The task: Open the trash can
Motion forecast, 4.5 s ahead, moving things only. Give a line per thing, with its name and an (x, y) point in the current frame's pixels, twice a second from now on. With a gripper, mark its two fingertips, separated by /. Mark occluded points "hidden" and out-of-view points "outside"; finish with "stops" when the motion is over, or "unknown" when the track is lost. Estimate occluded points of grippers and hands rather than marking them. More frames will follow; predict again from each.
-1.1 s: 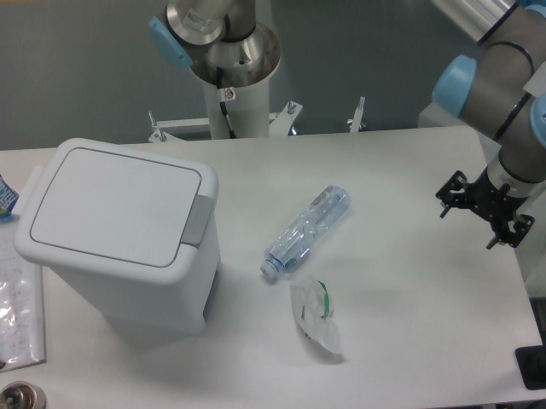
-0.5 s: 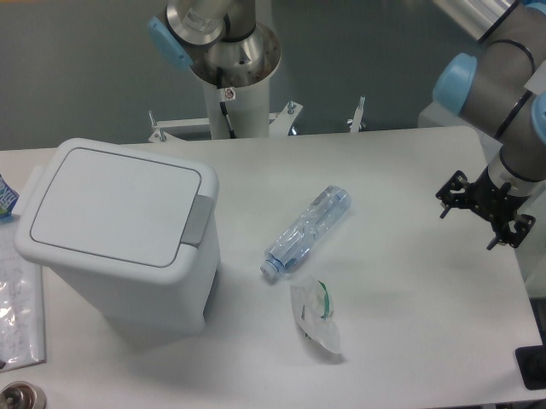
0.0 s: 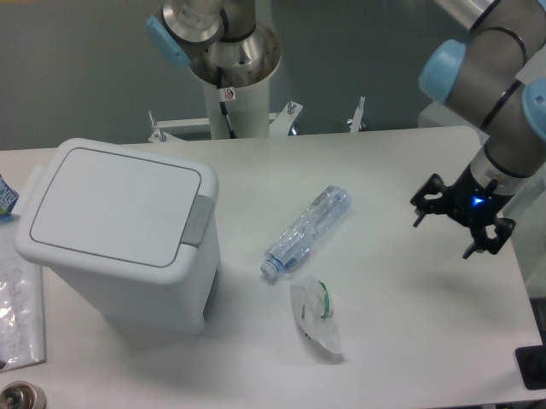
white trash can lid: (116, 206) (116, 206) (116, 206) (116, 206) (115, 204) (113, 200) (60, 169) (41, 159) stops
gripper: (465, 253)/(419, 224) (419, 265)/(367, 240) (363, 269)/(307, 243) (309, 263)/(250, 233) (268, 258)/(210, 227) (261, 255)/(206, 225) (261, 257)/(205, 226) (309, 254)/(250, 224) (414, 251)/(361, 221) (483, 241)/(437, 211)

